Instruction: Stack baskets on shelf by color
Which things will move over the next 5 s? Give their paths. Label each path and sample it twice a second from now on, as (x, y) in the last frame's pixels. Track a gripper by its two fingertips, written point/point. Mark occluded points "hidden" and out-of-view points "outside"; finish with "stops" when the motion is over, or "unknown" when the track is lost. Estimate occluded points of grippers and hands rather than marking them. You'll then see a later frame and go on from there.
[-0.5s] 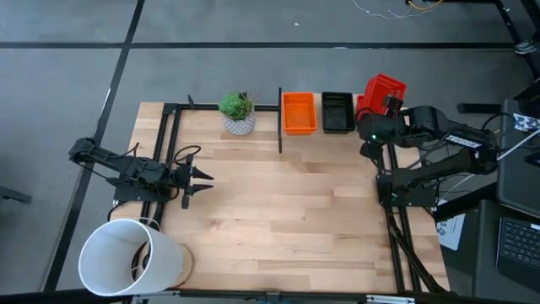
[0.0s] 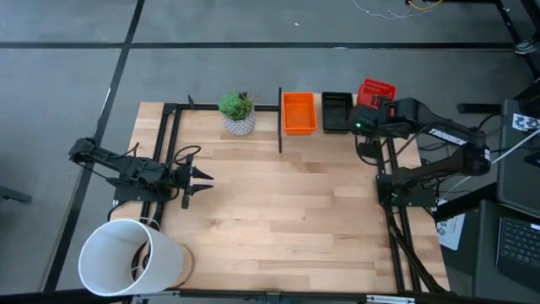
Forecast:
red plastic basket: (375, 101) (375, 106) (375, 110) stops
robot's right gripper: (365, 126)/(365, 126) (371, 124)/(371, 124) (375, 128)/(375, 128) (375, 129)/(375, 128) (375, 132)/(375, 126) (372, 124)/(373, 116) (361, 133)/(362, 126) (339, 149)/(339, 142) (336, 163)/(335, 156) stops

